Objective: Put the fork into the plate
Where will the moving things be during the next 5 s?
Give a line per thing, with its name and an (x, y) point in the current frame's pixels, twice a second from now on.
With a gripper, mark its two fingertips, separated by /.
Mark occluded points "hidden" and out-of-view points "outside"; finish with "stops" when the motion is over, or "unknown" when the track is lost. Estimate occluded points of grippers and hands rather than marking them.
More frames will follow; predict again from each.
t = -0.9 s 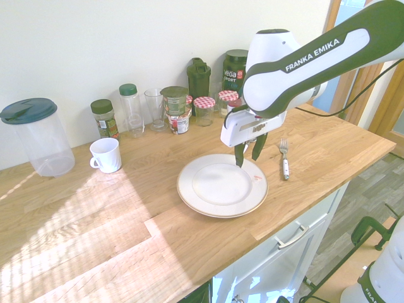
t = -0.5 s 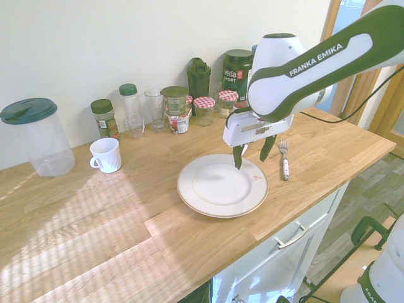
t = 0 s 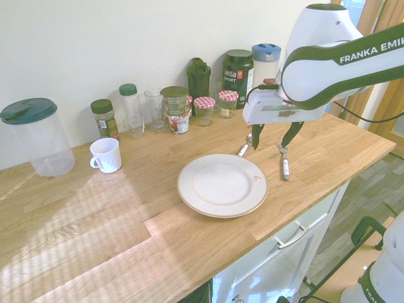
fork with white handle: (285, 160) (285, 160) (285, 160) (284, 159) (281, 159) (276, 160) (273, 159) (267, 150) (256, 151) (242, 177) (237, 187)
gripper: (283, 143)/(256, 145) (295, 149)/(269, 149) (293, 161)/(268, 161) (289, 164)/(265, 165) (287, 164)/(267, 164) (281, 165)/(274, 165) (279, 163)/(277, 163) (276, 152)/(274, 152) (259, 149)/(256, 150) (243, 180)/(240, 181) (240, 188)/(237, 188)

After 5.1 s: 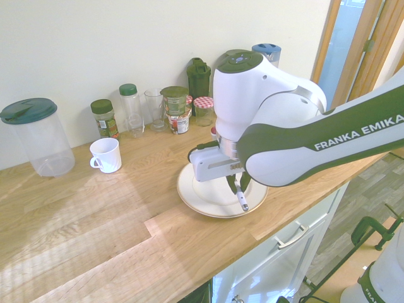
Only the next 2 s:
gripper: (241, 187)/(237, 188) (242, 186)/(238, 186) (244, 188)/(241, 189) (246, 188)/(243, 189) (251, 184)/(240, 186)

